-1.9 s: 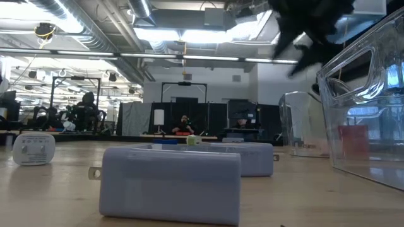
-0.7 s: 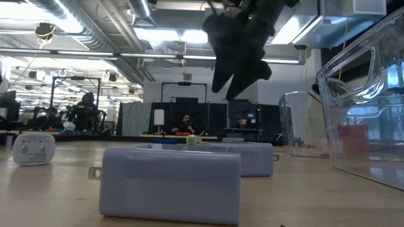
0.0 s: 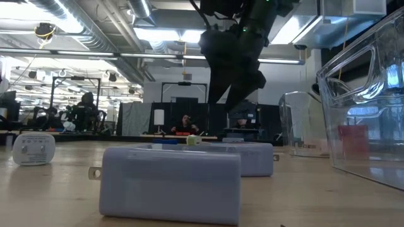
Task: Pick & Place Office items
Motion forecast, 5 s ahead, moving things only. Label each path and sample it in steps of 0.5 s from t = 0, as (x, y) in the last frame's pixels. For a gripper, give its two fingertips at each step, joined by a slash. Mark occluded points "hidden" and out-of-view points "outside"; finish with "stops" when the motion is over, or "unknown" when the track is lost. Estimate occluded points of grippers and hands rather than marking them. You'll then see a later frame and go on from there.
robot's right gripper: (211, 104)/(227, 111) (213, 105)/(223, 110) (215, 128)/(223, 128) (221, 155)/(226, 151) (221, 154)/(224, 153) (217, 127)/(221, 129) (212, 43)/(218, 48) outside outside outside outside

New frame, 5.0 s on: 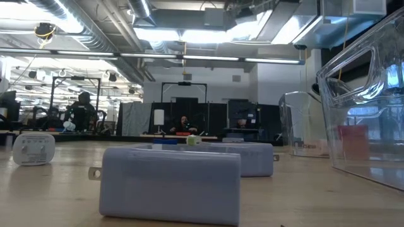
robot's left gripper: outside outside (102, 31)/outside outside outside outside outside (39, 69)/outside outside outside outside
robot's right gripper: outside outside outside outside outside outside outside outside outside/(326, 28) outside outside

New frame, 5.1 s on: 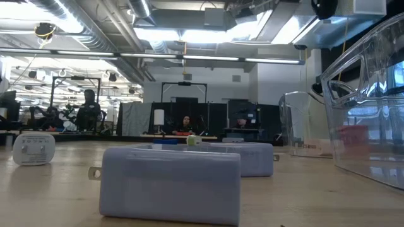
green and white charger: hidden hidden hidden hidden hidden hidden hidden hidden hidden (324, 68) (330, 84)
robot's left gripper: outside outside outside outside outside outside outside outside outside (228, 5)/outside (227, 17)/outside
robot's right gripper: outside outside outside outside outside outside outside outside outside (292, 25)/(293, 35) (344, 99)/(351, 101)

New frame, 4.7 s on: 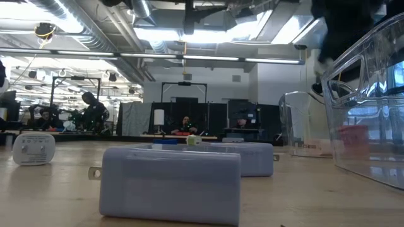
small blue block: (165, 142) (165, 142) (165, 142) (165, 142) (165, 142) (165, 142) (175, 124) (201, 76) hidden hidden hidden
green and white charger: (324, 68) (334, 95) (344, 121) (353, 148) stops
robot's left gripper: (228, 7)/outside (226, 24)/outside (212, 52)/(225, 34) (167, 107)/(180, 107) (156, 140)/(169, 142) (157, 145)/(168, 146) (160, 145)/(167, 145) (195, 87)/(202, 81) outside outside outside
robot's right gripper: (320, 62)/(324, 67) (351, 107)/(360, 109) (343, 106)/(357, 111) (332, 95)/(346, 104) (305, 59)/(313, 71) (293, 47)/(301, 58) (297, 41)/(306, 57) stops

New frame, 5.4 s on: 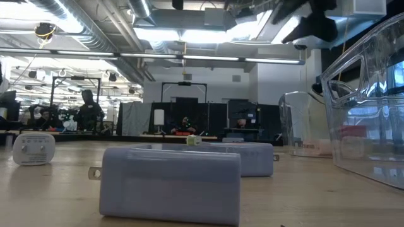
robot's right gripper: (273, 24)/(283, 43) (257, 10)/(265, 30) outside outside outside outside outside outside outside outside outside

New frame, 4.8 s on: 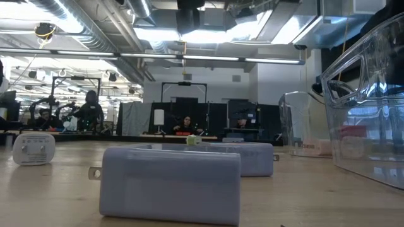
white rounded charger: (34, 149) (34, 149) (34, 149) (34, 149) (34, 149) (35, 149) (51, 140) (116, 103) hidden hidden hidden
robot's left gripper: outside outside (111, 77)/(83, 43) (62, 113)/outside (63, 135)/(1, 139) (59, 154)/outside (59, 152)/(17, 157) (164, 77)/(155, 71) outside outside outside

